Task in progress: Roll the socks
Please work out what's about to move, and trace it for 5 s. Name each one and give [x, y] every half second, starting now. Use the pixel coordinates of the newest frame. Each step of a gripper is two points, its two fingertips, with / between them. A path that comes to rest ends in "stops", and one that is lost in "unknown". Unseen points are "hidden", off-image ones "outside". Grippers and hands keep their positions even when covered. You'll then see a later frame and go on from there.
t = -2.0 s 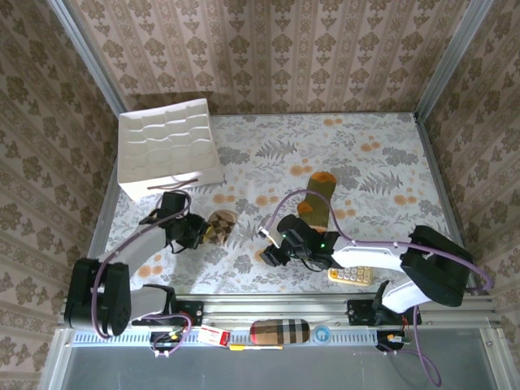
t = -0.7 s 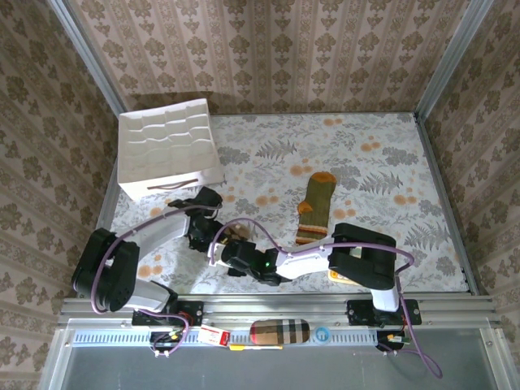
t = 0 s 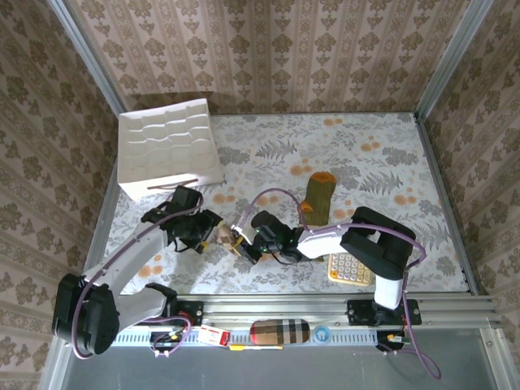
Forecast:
brown argyle sock: [228, 237] [232, 238] [236, 236] [239, 238] [244, 237] stops
robot's left gripper: [208, 243]/[218, 226] [219, 246]/[229, 231] [229, 240]/[233, 235] [232, 241]/[233, 239] [232, 241]/[234, 239] [225, 242]/[236, 231] [223, 231]/[233, 218] [239, 240]/[250, 228] [247, 234]/[248, 233] [243, 239]/[245, 237] [238, 239]/[243, 234]
robot's right gripper: [238, 247]/[238, 246] [239, 243]/[240, 243] [243, 242]/[243, 241] [250, 263]/[256, 249] [237, 249]/[243, 234] [242, 240]/[242, 240] [251, 238]/[252, 237] [255, 237]/[256, 237] [254, 240]/[259, 235] [248, 256]/[255, 239] [249, 240]/[250, 238]

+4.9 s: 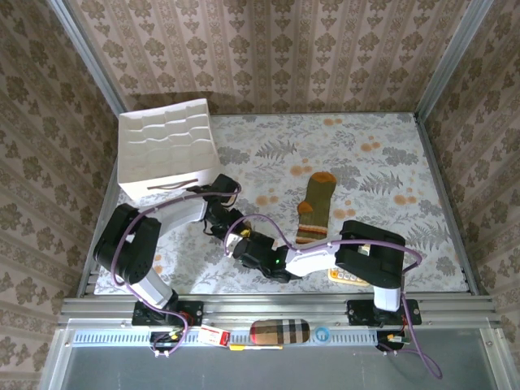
brown argyle sock: [247, 236] [246, 233] [244, 231] [244, 231] [236, 212] [210, 174] [192, 162] [207, 160] hidden [201, 167] [201, 166]
robot's left gripper: [241, 239]/[243, 237] [229, 240]/[241, 226] [235, 236]/[244, 221] [237, 236]/[245, 222] [244, 226]/[245, 224] [197, 168]/[199, 164] [182, 157]/[185, 153] [198, 152]/[201, 149] [199, 160]/[203, 158] [185, 160]/[204, 151] [220, 163]/[234, 156]
robot's right gripper: [248, 244]/[252, 235] [248, 238]/[250, 235] [250, 235]/[252, 233] [249, 235]/[250, 235] [252, 233]/[257, 232] [281, 188]/[294, 181] [295, 178]/[311, 166] [297, 185]/[313, 173] [298, 189]/[314, 176] [300, 186]/[316, 174] [311, 199]/[325, 196]

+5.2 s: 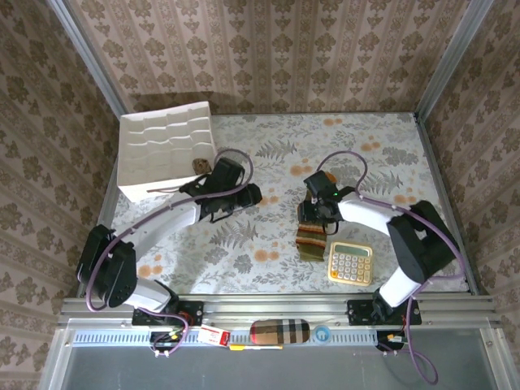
green and orange striped sock: [315, 215] [278, 209] [262, 206] [262, 206] [262, 207] [261, 208] [261, 208] [261, 208] [261, 208] [253, 214] [252, 214]
robot's left gripper: [243, 201]/[256, 196] [209, 223]/[220, 214] [224, 232]/[232, 221] [227, 237]/[233, 224] [223, 237]/[227, 224] [220, 240]/[224, 230] [232, 237]/[237, 229] [235, 236]/[239, 228] [238, 235]/[239, 234] [231, 247]/[231, 246] [230, 247]/[231, 246]
robot's right gripper: [303, 215]/[318, 215] [257, 204]/[270, 206] [266, 242]/[274, 225] [258, 257]/[257, 239] [255, 243]/[255, 242] [249, 237]/[250, 236] [254, 234]/[254, 234] [253, 234]/[253, 234] [252, 236]/[255, 233] [249, 255]/[250, 237] [243, 252]/[243, 245]

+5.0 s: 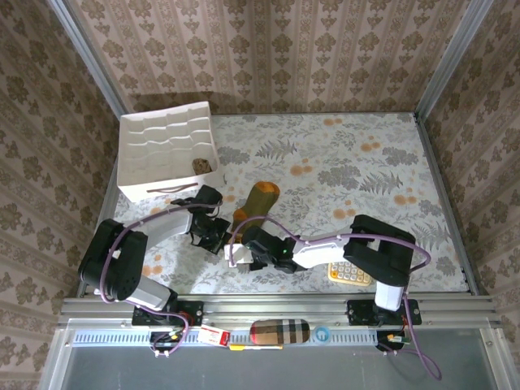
robot's left gripper: [230, 247]/[231, 246] [227, 247]/[230, 242] [223, 245]/[230, 233] [231, 237]/[236, 228] [237, 234]/[238, 232] [237, 242]/[237, 242] [235, 246]/[236, 246] [234, 246]/[235, 245] [224, 246]/[234, 231] [235, 248]/[244, 234] [244, 242]/[245, 242]
robot's right gripper: [243, 252]/[243, 245] [244, 245]/[244, 244] [247, 240]/[248, 239] [249, 236]/[249, 236] [250, 236]/[250, 236] [259, 256]/[264, 243] [248, 255]/[248, 238] [250, 247]/[250, 246] [254, 247]/[255, 246] stops

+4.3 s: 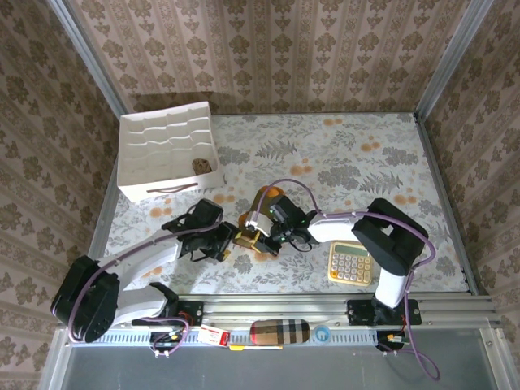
green and orange striped sock: [258, 217] [258, 220] [258, 222] [258, 224] [258, 224] [258, 221] [259, 219] [260, 219] [258, 224] [255, 229] [253, 227]
robot's left gripper: [229, 251]/[238, 237] [241, 246]/[247, 235] [241, 251]/[242, 250] [239, 253]/[240, 251] [237, 251]/[238, 249] [221, 258]/[230, 236] [230, 250]/[237, 236] [238, 245]/[243, 234] [241, 247]/[242, 246] [234, 254]/[235, 253] [232, 252]/[232, 251]
robot's right gripper: [256, 246]/[256, 245] [257, 245]/[257, 244] [263, 261]/[268, 248] [250, 259]/[252, 244] [245, 251]/[246, 250] [248, 246]/[248, 246] [251, 241]/[251, 241] [252, 240]/[252, 240] [258, 253]/[262, 244] [249, 263]/[250, 249] [246, 253]/[246, 253]

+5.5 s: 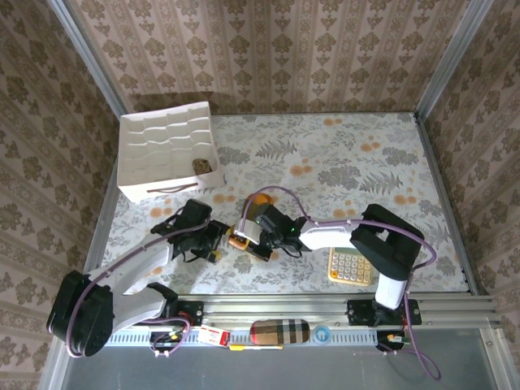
green and orange striped sock: [252, 222] [254, 221] [256, 220] [256, 219] [257, 223] [256, 228] [255, 229] [255, 227] [257, 226] [262, 226] [262, 226]
robot's left gripper: [219, 252]/[227, 234] [231, 241]/[237, 226] [233, 241]/[238, 229] [232, 244]/[237, 230] [239, 236]/[239, 236] [232, 248]/[233, 247] [232, 248]/[233, 247] [221, 245]/[229, 226] [226, 239]/[234, 223] [237, 241]/[247, 228] [242, 236]/[242, 236]
robot's right gripper: [248, 247]/[248, 246] [247, 242]/[248, 241] [247, 240]/[247, 240] [248, 240]/[248, 240] [249, 242]/[252, 240] [250, 262]/[253, 245] [243, 256]/[243, 246] [247, 247]/[247, 246] [255, 243]/[255, 242] stops

